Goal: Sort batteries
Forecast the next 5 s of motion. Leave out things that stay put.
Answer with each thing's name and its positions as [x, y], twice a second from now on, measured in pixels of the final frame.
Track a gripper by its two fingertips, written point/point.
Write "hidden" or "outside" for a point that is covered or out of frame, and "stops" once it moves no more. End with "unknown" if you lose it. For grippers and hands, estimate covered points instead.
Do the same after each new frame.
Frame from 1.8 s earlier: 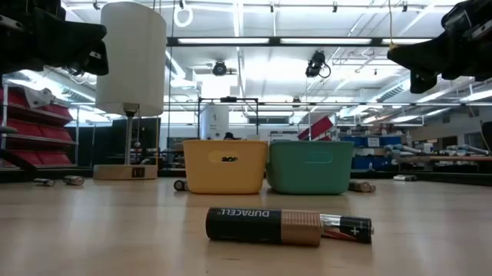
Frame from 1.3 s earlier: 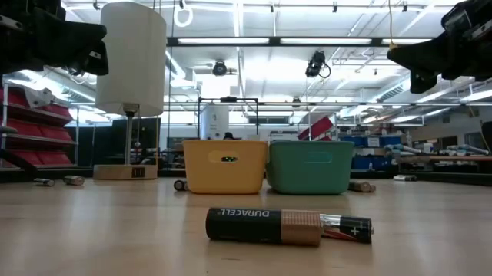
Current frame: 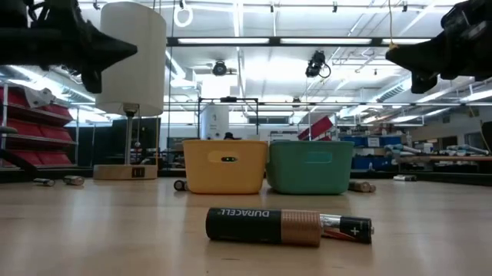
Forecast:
robot's left gripper: [139, 49]/[139, 48] [183, 74]/[184, 73] [239, 80]/[240, 79] [254, 107]/[261, 102] [258, 120]/[273, 110] [261, 131]/[277, 123] [264, 120]/[278, 116] [246, 154]/[264, 149] [245, 164]/[271, 163] [239, 171]/[265, 171] [237, 180]/[263, 182]
robot's right gripper: [386, 57]/[386, 58] [394, 20]/[393, 21] [374, 81]/[374, 81] [362, 46]/[362, 46] [331, 63]/[331, 63] [312, 34]/[312, 34] [316, 38]/[316, 38] [317, 45]/[317, 45] [317, 49]/[317, 49] stops

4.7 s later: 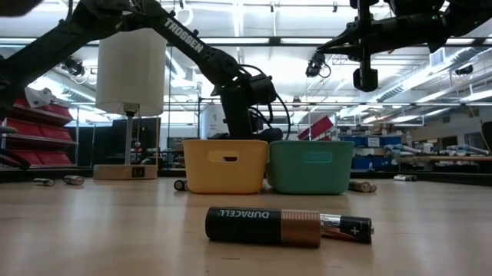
copper and black battery: hidden hidden hidden hidden hidden hidden [236, 94] [226, 106] hidden hidden hidden
black battery: [182, 186] [182, 186] [182, 186] [182, 186] [182, 186] [182, 186] [182, 186] [181, 185] [174, 185] stops
robot's left gripper: [238, 171]/[264, 171] [238, 179]/[263, 181] [242, 177]/[262, 180] [241, 178]/[259, 180] [250, 160]/[266, 162] [236, 120]/[247, 120] [238, 94]/[246, 81] [226, 113]/[235, 104] [220, 88]/[233, 76] [164, 63]/[180, 56] [79, 129]/[93, 130]
robot's right gripper: [317, 50]/[317, 50] [317, 49]/[317, 49] [318, 48]/[318, 48] [318, 48]/[318, 48] [318, 48]/[318, 48] [318, 49]/[318, 49] [323, 60]/[323, 60] [326, 59]/[326, 59] [327, 61]/[327, 61] [329, 65]/[329, 65] [329, 70]/[329, 70]

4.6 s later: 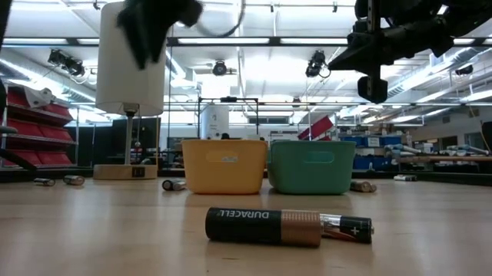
copper and black battery: [74, 180] [74, 180] [74, 180] [74, 180] [74, 180] [73, 180] [73, 180] [133, 148] [188, 112] [216, 87] hidden
robot's left gripper: [139, 73]/[151, 68] [67, 137]/[80, 142] [55, 168]/[71, 176] [75, 169]/[91, 176] [65, 180]/[81, 185] [58, 186]/[74, 190] [61, 189]/[75, 192] [112, 164]/[129, 160] [195, 120]/[211, 102] [226, 105]/[227, 89] [211, 125]/[212, 111]
robot's right gripper: [329, 66]/[329, 67] [329, 70]/[329, 70] [327, 73]/[327, 73] stops

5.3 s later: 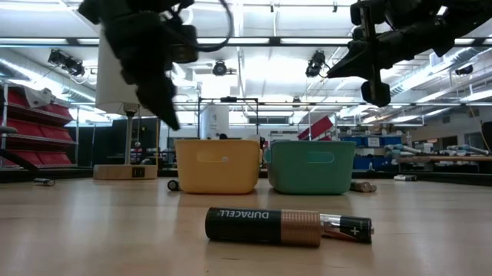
black battery: [175, 185] [175, 185] [175, 185] [175, 185] [171, 181] [168, 178] [165, 174] [197, 104] [211, 102] [214, 97] hidden
robot's left gripper: [176, 130]/[171, 116] [146, 160]/[134, 152] [171, 168]/[161, 171] [175, 177]/[160, 183] [187, 189]/[175, 196] [180, 195]/[172, 199] [166, 179]/[158, 179] [203, 107]/[194, 101] [218, 101]/[213, 94] [220, 100]/[216, 93] [219, 104]/[217, 97]
robot's right gripper: [328, 74]/[328, 74] [335, 63]/[335, 63] [324, 65]/[323, 68] [318, 58]/[317, 70] [315, 51]/[315, 70] [314, 51]/[316, 71] [314, 52]/[316, 71] [313, 54]/[314, 73] [310, 60]/[312, 79] stops

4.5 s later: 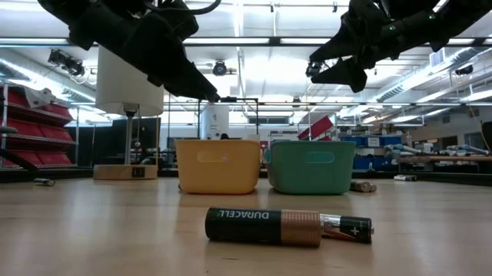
slim silver and black battery: hidden hidden hidden hidden hidden hidden hidden hidden [232, 126] [267, 101] hidden
robot's left gripper: [220, 100]/[216, 93] [219, 104]/[217, 97] [225, 108]/[231, 99] [219, 111]/[221, 107] [207, 125]/[206, 121] [198, 141]/[193, 141] [197, 179]/[189, 182] [194, 187]/[190, 188] [214, 158]/[214, 158] [266, 94]/[265, 92] [291, 124]/[291, 122]
robot's right gripper: [310, 60]/[312, 79] [310, 60]/[313, 80] [311, 61]/[313, 81] [311, 62]/[313, 81] [318, 76]/[318, 91] [319, 79]/[319, 93] [321, 83]/[323, 99] [321, 83]/[323, 98] [321, 83]/[324, 98] [345, 112]/[345, 121] [373, 119]/[355, 121]

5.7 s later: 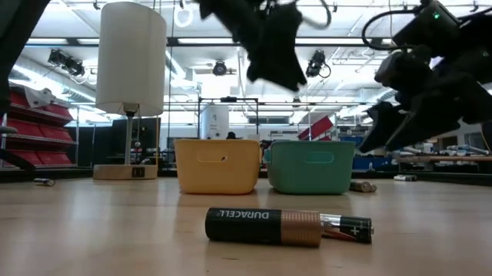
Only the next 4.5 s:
small metallic battery: [368, 188] [368, 188] [365, 187] [364, 182] [366, 174] [357, 156] [344, 136] [332, 116] hidden hidden
robot's left gripper: [298, 90]/[306, 83] [299, 20]/[306, 9] outside [282, 6]/outside [262, 32]/[268, 20] [237, 81]/[242, 73] [240, 94]/[245, 85] [248, 90]/[254, 81] [243, 92]/[248, 83] [241, 95]/[241, 89]
robot's right gripper: [387, 149]/[363, 150] [380, 187]/[358, 183] [374, 200]/[354, 194] [370, 199]/[359, 197] [373, 179]/[361, 180] [357, 115]/[346, 121] [350, 89]/[337, 97] [343, 107]/[328, 112] [321, 116]/[306, 126] [334, 98]/[329, 107]

